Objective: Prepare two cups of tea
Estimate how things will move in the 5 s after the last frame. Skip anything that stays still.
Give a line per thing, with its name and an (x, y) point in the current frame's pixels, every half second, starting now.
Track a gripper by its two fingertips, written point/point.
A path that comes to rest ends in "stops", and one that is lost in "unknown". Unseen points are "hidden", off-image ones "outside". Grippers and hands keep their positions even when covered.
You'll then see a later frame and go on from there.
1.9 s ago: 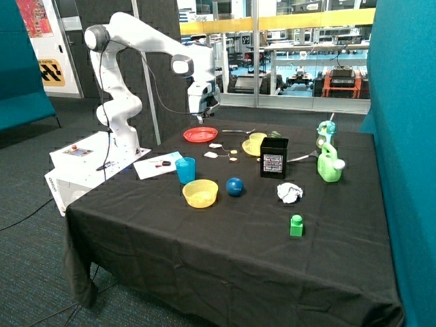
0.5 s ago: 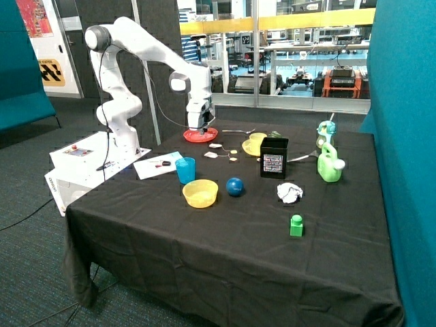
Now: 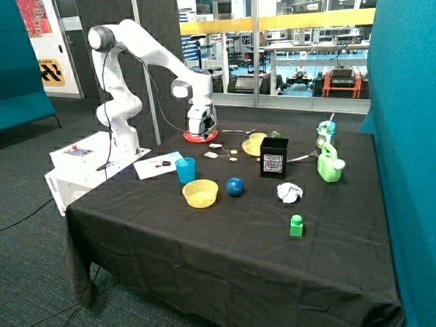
gripper: (205, 140)/(206, 138) (205, 146)/(210, 143) (207, 150)/(212, 145) (205, 153)/(212, 148) (206, 155)/(213, 149) (206, 157)/(213, 151) (207, 158)/(213, 153) (207, 159)/(212, 154) (207, 158)/(209, 157) (206, 157)/(207, 156) (208, 151)/(209, 151)

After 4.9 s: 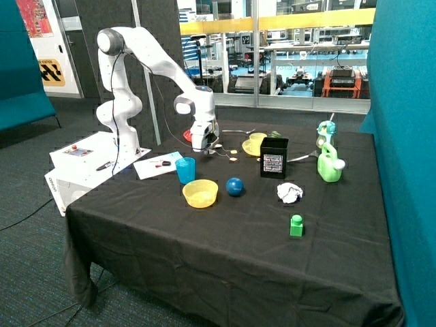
white tea bag with orange tag: (211, 151) (214, 138) (215, 131) (216, 130) (215, 132) (210, 134) (202, 139) (193, 144) (185, 150) (181, 155) (182, 158)
gripper: (208, 153)/(209, 153) (212, 140)/(213, 139) (213, 133)/(214, 132) (214, 132)/(214, 131) (212, 134)/(213, 133) (207, 136)/(208, 135) (198, 140)/(199, 140) (189, 146)/(190, 145) (181, 151)/(183, 150) (178, 156)/(179, 155) (178, 159)/(180, 158)

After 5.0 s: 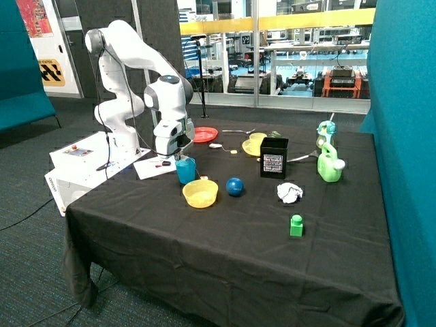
gripper: (178, 159)/(180, 158) (180, 161)/(182, 160) (180, 162)/(181, 160) (178, 163)/(184, 158) (180, 161)/(187, 156) (189, 153)/(193, 148) (199, 143)/(202, 139) (206, 136)/(209, 132) (211, 132)/(214, 128) (213, 134)/(217, 130) (213, 138)/(217, 134)

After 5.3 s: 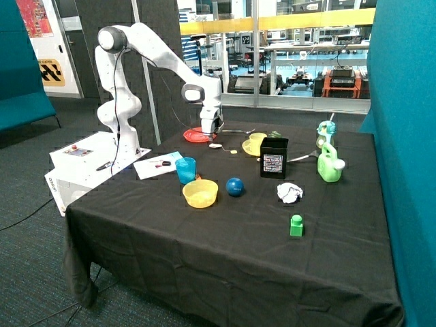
white tea bag with yellow tag: (215, 146) (215, 146) (215, 146) (215, 146) (215, 146) (215, 145) (216, 144) (218, 138) (224, 126) (232, 120) (239, 113)
gripper: (213, 140)/(217, 135) (212, 143)/(217, 138) (213, 146)/(216, 141) (213, 148)/(217, 143) (214, 148)/(216, 145) (215, 147)/(215, 147) (215, 146)/(216, 146) (217, 140)/(217, 140) (224, 127)/(224, 126) (231, 120)/(231, 120) (238, 114)/(238, 114)

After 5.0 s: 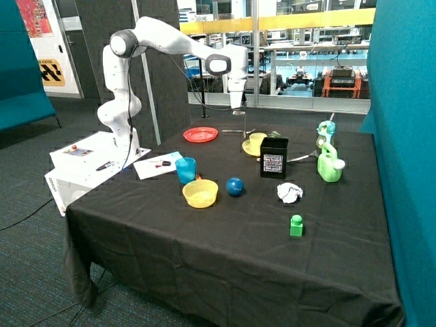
white tea bag with yellow tag: (239, 113) (245, 112) (249, 115) (253, 121) (255, 125) (257, 128) (258, 131) (259, 134) (260, 136) (260, 136) hidden
gripper: (239, 114)/(239, 114) (246, 111)/(246, 111) (249, 117)/(249, 117) (253, 122)/(253, 122) (254, 127)/(254, 127) (256, 129)/(256, 129) (257, 132)/(257, 132) (259, 135)/(259, 134) stops

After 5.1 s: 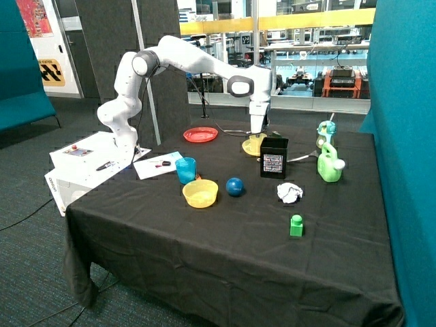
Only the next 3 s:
gripper: (259, 137)/(259, 136) (259, 133)/(259, 131) (256, 126)/(257, 124) (248, 119)/(249, 118) (238, 113)/(238, 113) (231, 112)/(231, 112) (229, 112)/(229, 112)

